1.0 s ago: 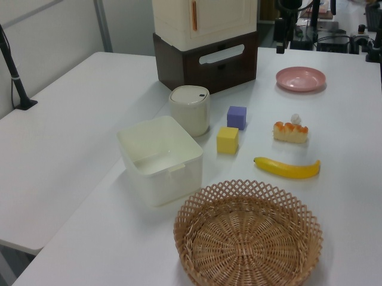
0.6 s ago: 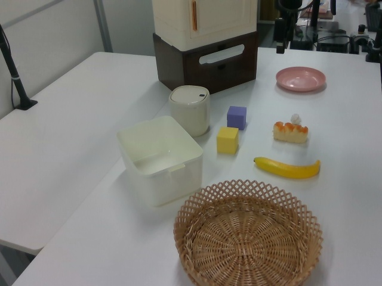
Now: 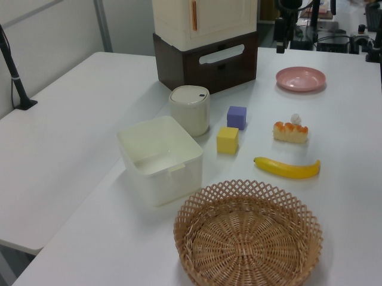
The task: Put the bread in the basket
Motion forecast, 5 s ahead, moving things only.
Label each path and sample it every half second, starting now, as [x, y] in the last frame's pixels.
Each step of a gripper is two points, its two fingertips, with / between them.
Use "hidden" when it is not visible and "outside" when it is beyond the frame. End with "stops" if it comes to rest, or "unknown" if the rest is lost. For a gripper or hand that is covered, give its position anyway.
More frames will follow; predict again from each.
gripper: [289, 41]/[281, 53] [289, 40]/[281, 52] [290, 39]/[281, 50] [290, 39]/[281, 50] [293, 36]/[284, 48] [298, 48]/[290, 60] [296, 74]/[289, 87] [296, 97]/[290, 110] [291, 114]/[285, 128] [290, 120]/[285, 133] [290, 129]/[287, 138]

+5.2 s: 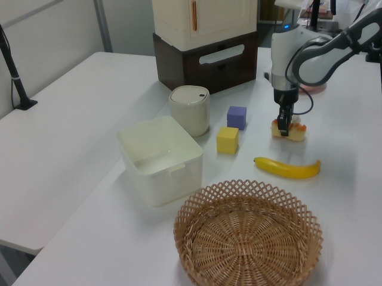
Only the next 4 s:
toasted bread loaf: [289, 130] [278, 107] [261, 113] [268, 159] [271, 214] [243, 265] [238, 270] stops
gripper: [287, 128]/[285, 134] [278, 104]/[275, 110] [256, 109]/[253, 115] [266, 153]/[264, 163] [269, 203]/[268, 219] [259, 194]/[257, 219] [240, 133]/[236, 152] [256, 71]/[251, 86] [286, 41]/[278, 53]

